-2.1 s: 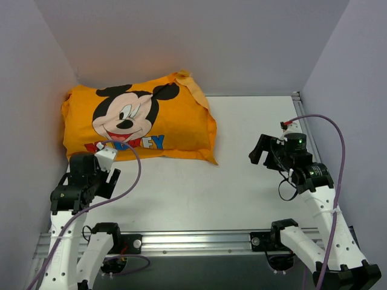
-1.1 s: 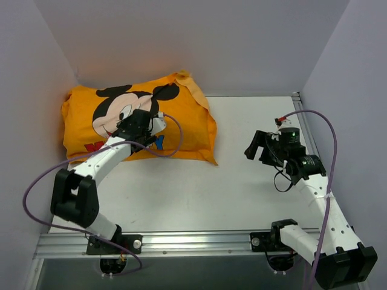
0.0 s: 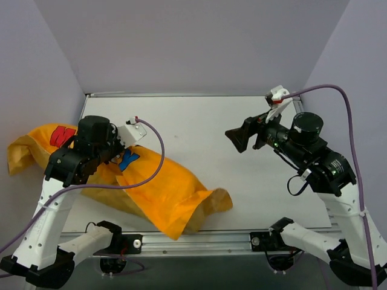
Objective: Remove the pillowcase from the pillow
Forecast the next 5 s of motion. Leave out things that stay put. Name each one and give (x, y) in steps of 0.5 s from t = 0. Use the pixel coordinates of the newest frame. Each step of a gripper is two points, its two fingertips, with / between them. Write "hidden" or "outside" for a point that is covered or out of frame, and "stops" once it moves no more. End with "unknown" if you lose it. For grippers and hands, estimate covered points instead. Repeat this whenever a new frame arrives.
orange Mickey Mouse pillowcase: (126, 178) (139, 181) (136, 166) (126, 154) (115, 147) (118, 127) (162, 131) (166, 132) (166, 132) (167, 132) (162, 131)
robot's left gripper: (112, 143)/(112, 143) (120, 142)/(120, 142) (120, 137)/(120, 137) (122, 135)/(122, 135) (120, 132)/(120, 132) (128, 82)/(128, 82) (180, 98)/(191, 112) (163, 120)/(173, 140) (165, 153)/(167, 157) (167, 152)/(167, 152) (147, 130)/(147, 130)
robot's right gripper: (224, 132)/(243, 120) (189, 165)/(202, 137) (176, 228)/(184, 195) (179, 181)/(197, 158) (189, 157)/(190, 156) (155, 159)/(156, 159) (216, 149)/(217, 150) (223, 127)/(236, 133) (214, 146)/(234, 148) (202, 160)/(206, 160) (224, 167)/(225, 167)

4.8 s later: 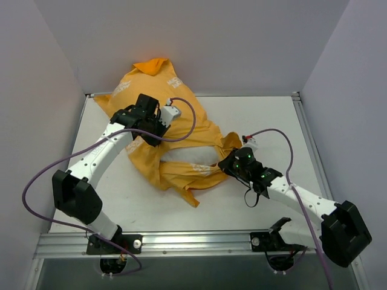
orange Mickey Mouse pillowcase: (166, 130) (157, 132) (156, 132) (156, 132) (157, 132) (157, 137) (154, 140) (152, 141) (150, 136) (148, 127) (142, 124)
white pillow: (168, 130) (162, 130) (160, 130) (160, 130) (160, 130) (158, 133) (156, 133) (155, 131) (153, 125) (149, 116) (143, 113)
robot's left gripper: (159, 142)/(159, 142) (142, 128)/(142, 128) (165, 113)/(175, 133) (195, 156)/(197, 175) (188, 152)/(188, 152) (179, 157)/(179, 157) (174, 155)/(174, 155) (175, 132)/(175, 132) (181, 117)/(181, 117) (174, 101)/(174, 101) (150, 84)/(150, 84)
robot's right gripper: (220, 164)/(221, 164) (222, 159)/(223, 159) (214, 160)/(215, 160) (215, 160)/(216, 160) (222, 157)/(223, 158) (231, 150)/(232, 150) (226, 141)/(227, 141) (209, 138)/(222, 140) (205, 152)/(222, 147) (190, 168)/(191, 167) (197, 160)/(198, 160)

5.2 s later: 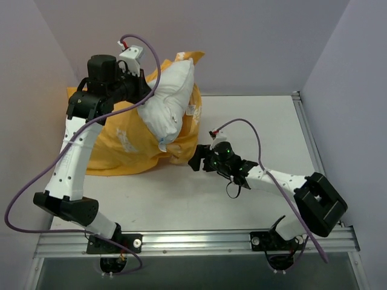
orange Mickey Mouse pillowcase: (137, 125) (137, 136) (137, 137) (136, 135) (135, 135) (135, 137) (140, 142) (149, 148) (144, 153) (141, 152) (135, 159)
white pillow: (141, 116) (145, 129) (143, 130) (142, 131) (141, 132) (144, 133) (154, 136) (169, 145) (168, 157) (168, 160) (164, 162)
robot's left gripper: (154, 92)/(154, 92) (182, 117)/(182, 117) (183, 117)/(183, 117) (175, 115)/(190, 124) (155, 131)/(169, 147) (167, 138)/(169, 140) (153, 138)/(153, 138) (143, 142)/(145, 144) (175, 124)/(183, 142) (200, 138)/(200, 138) (176, 121)/(176, 121)
robot's right gripper: (189, 162)/(203, 161) (185, 136)/(206, 130) (171, 144)/(191, 142) (182, 145)/(184, 145) (183, 151)/(185, 151) (181, 153)/(184, 153) (204, 147)/(206, 147) (220, 163)/(222, 163) (208, 190)/(210, 189) (211, 195)/(213, 195) (214, 197)/(217, 197)

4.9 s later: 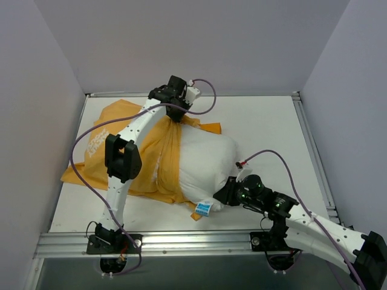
orange Mickey Mouse pillowcase: (137, 156) (122, 176) (130, 175) (130, 173) (131, 172) (141, 165) (149, 158) (143, 157) (144, 161) (144, 165) (136, 167)
white pillow: (166, 161) (151, 173) (151, 167) (150, 166) (149, 164) (162, 157) (175, 153) (189, 149) (189, 154) (187, 158) (187, 160)
robot's left gripper: (180, 121)/(180, 121) (144, 122)/(158, 131) (108, 127)/(128, 139) (74, 201)/(95, 207) (80, 204)/(80, 204) (85, 197)/(85, 197) (68, 175)/(68, 175) (51, 165)/(51, 165) (65, 136)/(86, 142) (155, 134)/(167, 150) (175, 148)/(175, 148)
robot's right gripper: (214, 198)/(216, 197) (215, 197)/(218, 197) (218, 177)/(221, 178) (216, 176)/(218, 176) (216, 170)/(219, 171) (235, 159)/(237, 160) (256, 152)/(259, 153) (274, 137)/(276, 139) (268, 147)/(270, 149) (259, 154)/(261, 155) (263, 158)/(266, 160)

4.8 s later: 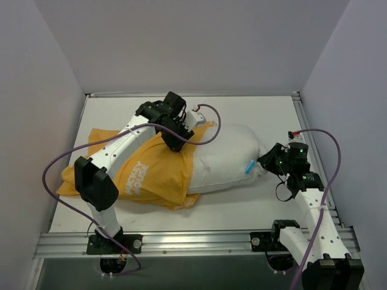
orange Mickey Mouse pillowcase: (137, 166) (134, 168) (128, 170) (129, 172) (126, 169) (122, 166) (136, 166) (141, 166) (143, 167) (142, 166) (142, 159)
white pillow: (186, 160) (188, 160) (184, 161) (178, 163) (175, 162) (169, 157) (190, 154) (196, 157) (198, 157) (197, 157) (201, 154)
robot's left gripper: (176, 145)/(180, 150) (154, 139)/(154, 139) (131, 146)/(131, 146) (145, 153)/(145, 153) (144, 150)/(144, 150) (141, 150)/(141, 150) (137, 140)/(138, 140) (101, 134)/(118, 145) (92, 197)/(108, 202) (99, 188)/(108, 190) (95, 179)/(95, 179)
robot's right gripper: (258, 159)/(261, 161) (269, 162)/(271, 164) (260, 161)/(262, 163) (241, 162)/(251, 165) (231, 161)/(244, 165) (222, 162)/(223, 163) (264, 149)/(265, 150) (268, 148)/(270, 150) (268, 147)/(270, 149) (268, 147)/(270, 149) (273, 151)/(274, 153)

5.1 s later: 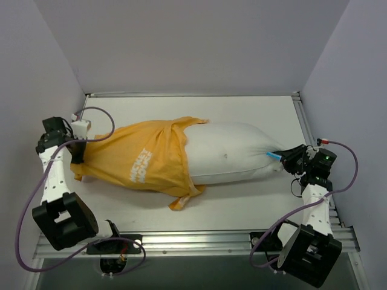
orange Mickey Mouse pillowcase: (142, 156) (133, 154) (122, 148) (102, 141) (49, 142) (96, 122) (136, 151) (159, 188) (165, 198) stops
white pillow: (203, 153) (218, 154) (234, 158) (225, 153) (199, 148) (135, 139) (138, 132) (138, 131) (142, 130) (145, 130) (145, 130)
robot's left gripper: (80, 161)/(80, 161) (41, 139)/(41, 139) (26, 105)/(26, 105) outside outside (112, 38)/(112, 38) (206, 101)/(206, 101) (229, 154)/(229, 175) (128, 117)/(145, 131) (90, 144)/(112, 151) (79, 146)/(101, 151)
robot's right gripper: (275, 153)/(276, 155) (292, 150)/(293, 153) (314, 144)/(314, 147) (321, 139)/(322, 141) (271, 126)/(272, 128) (189, 130)/(192, 131) (205, 112)/(217, 118) (242, 103)/(262, 109) (200, 170)/(220, 165) (222, 189)/(223, 189) (276, 153)/(277, 154)

